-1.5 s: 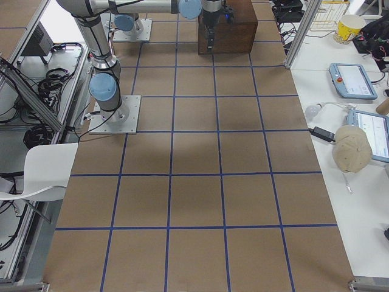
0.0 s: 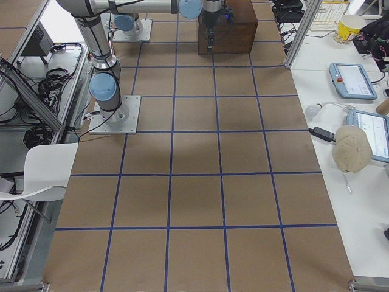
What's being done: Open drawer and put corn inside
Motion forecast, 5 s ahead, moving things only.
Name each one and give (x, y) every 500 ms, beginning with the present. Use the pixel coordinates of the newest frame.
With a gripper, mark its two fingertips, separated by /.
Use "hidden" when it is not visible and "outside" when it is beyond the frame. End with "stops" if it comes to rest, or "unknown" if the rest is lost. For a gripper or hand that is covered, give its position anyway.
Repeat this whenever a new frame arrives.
robot's left gripper: outside outside outside outside outside outside outside/(210, 2) (211, 4)/(212, 7) (212, 7)/(213, 9) stops

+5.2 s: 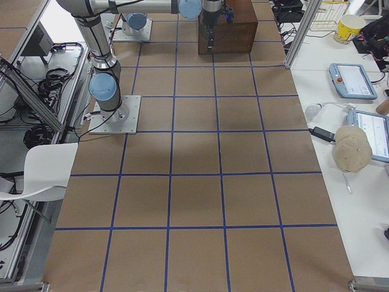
robot's left gripper: (211, 11)/(213, 12) (211, 12)/(213, 13) (212, 10)/(214, 12) (211, 8)/(213, 10) (209, 7)/(212, 8) (208, 5)/(211, 7) (207, 2)/(209, 4) (207, 1)/(209, 3) outside/(209, 2) stops

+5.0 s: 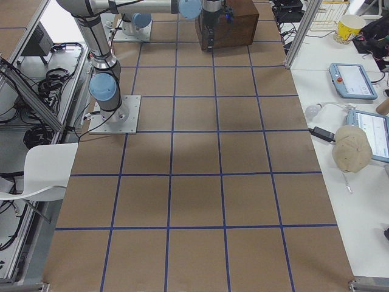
robot's left gripper: outside/(208, 0) outside outside outside outside (206, 1)/(198, 4) (202, 1)/(194, 3) (200, 3)/(193, 5) (199, 4)/(195, 5) outside outside

